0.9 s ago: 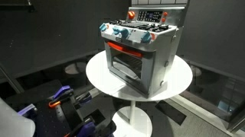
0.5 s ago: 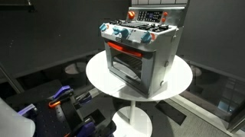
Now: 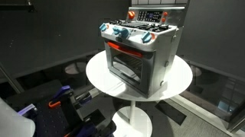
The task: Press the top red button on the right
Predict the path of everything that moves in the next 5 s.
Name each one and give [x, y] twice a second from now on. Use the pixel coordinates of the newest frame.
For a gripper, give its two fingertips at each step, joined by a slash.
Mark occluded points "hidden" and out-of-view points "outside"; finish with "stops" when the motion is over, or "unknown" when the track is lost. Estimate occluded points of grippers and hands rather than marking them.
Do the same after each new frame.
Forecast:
black robot gripper: outside outside [160, 6]/[180, 2] [162, 11]/[183, 7] [163, 12]/[182, 10] [163, 12]/[182, 11] [163, 13]/[183, 12] [164, 13]/[184, 12] [165, 14]/[185, 12] [164, 14]/[184, 13] [163, 14]/[183, 13]

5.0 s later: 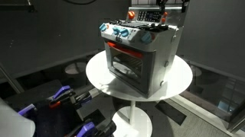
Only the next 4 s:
black robot gripper: [163, 14]/[183, 13] [162, 14]/[182, 13] [162, 14]/[182, 13] [162, 14]/[182, 13] [163, 14]/[183, 13] [165, 15]/[184, 13] [165, 15]/[185, 13] [166, 15]/[187, 13] [160, 9]/[186, 6]

